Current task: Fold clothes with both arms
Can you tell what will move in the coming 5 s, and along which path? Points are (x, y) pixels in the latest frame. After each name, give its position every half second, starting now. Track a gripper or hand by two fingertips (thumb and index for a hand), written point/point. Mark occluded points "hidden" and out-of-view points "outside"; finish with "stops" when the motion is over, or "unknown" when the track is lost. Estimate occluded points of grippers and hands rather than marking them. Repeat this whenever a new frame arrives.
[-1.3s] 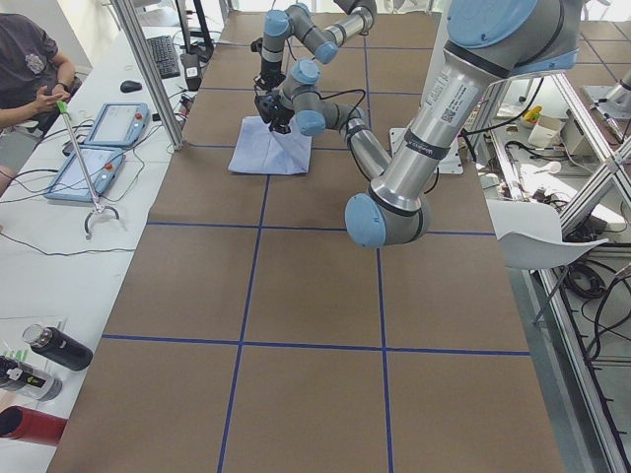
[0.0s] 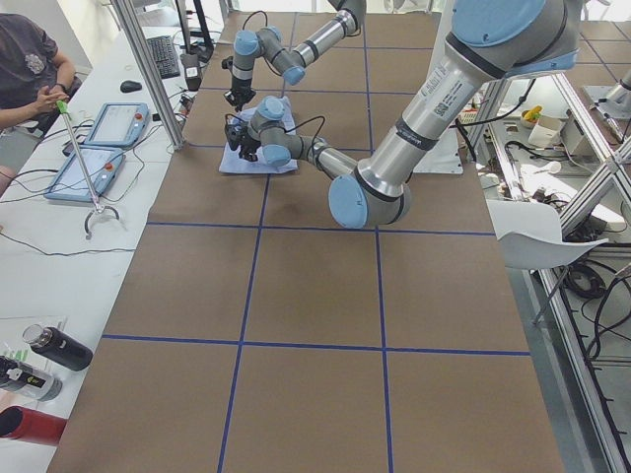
robot's left gripper: (242, 156)/(241, 156) (235, 159)/(232, 147) (231, 154)/(230, 140) (236, 173)/(240, 160) (228, 196)/(241, 179) (227, 240)/(249, 220) (232, 277)/(254, 251) (240, 309)/(262, 280) (246, 317)/(267, 287) (249, 319)/(270, 289) (248, 311)/(269, 281)
robot's right gripper: (237, 110)/(239, 110) (225, 106)/(231, 104) (215, 85)/(233, 79) (232, 57)/(244, 49) (259, 29)/(267, 21) (287, 12)/(290, 4) (311, 10)/(313, 2) (315, 11)/(317, 3) (314, 12)/(316, 4) stops

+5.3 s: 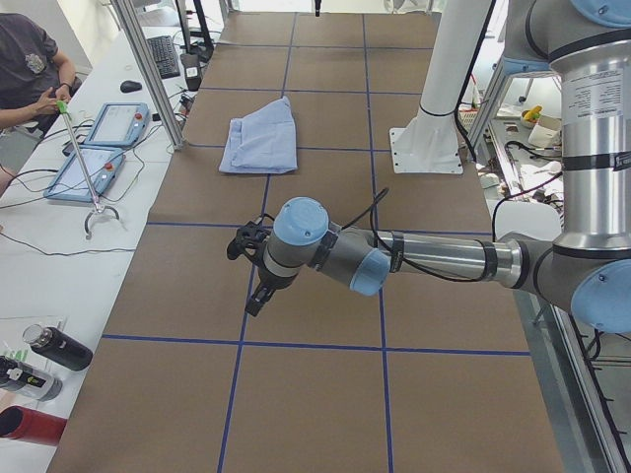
human hand on the left: (52, 88)/(62, 102) (53, 88)/(62, 102) (53, 88)/(63, 102) (53, 89)/(63, 102) (53, 89)/(63, 102) (53, 89)/(63, 101) (52, 89)/(63, 101) (52, 89)/(63, 101) (53, 91)/(63, 102) (55, 96)/(62, 106) (56, 101)/(61, 110)
robot's left gripper: (255, 309)/(276, 280) (258, 309)/(279, 280) (256, 307)/(278, 278) (260, 307)/(281, 278) (272, 300)/(293, 271) (259, 305)/(280, 277) (240, 304)/(263, 276) (240, 298)/(261, 269) (242, 297)/(261, 268) (242, 295)/(260, 265) (244, 289)/(262, 260)

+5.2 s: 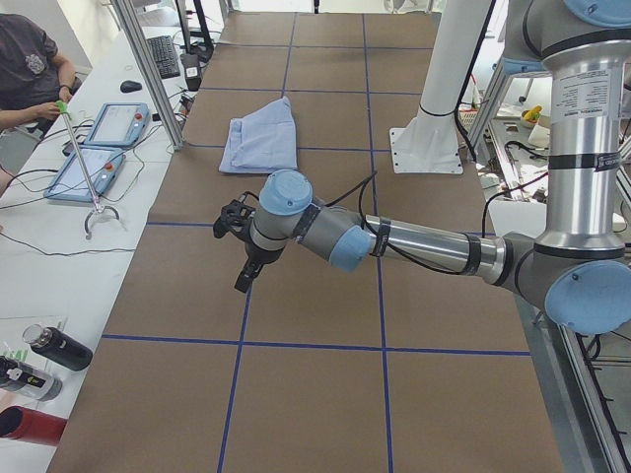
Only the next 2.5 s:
robot's left gripper: (244, 287)/(262, 258) (248, 280)/(265, 251) (255, 282)/(273, 253) stops

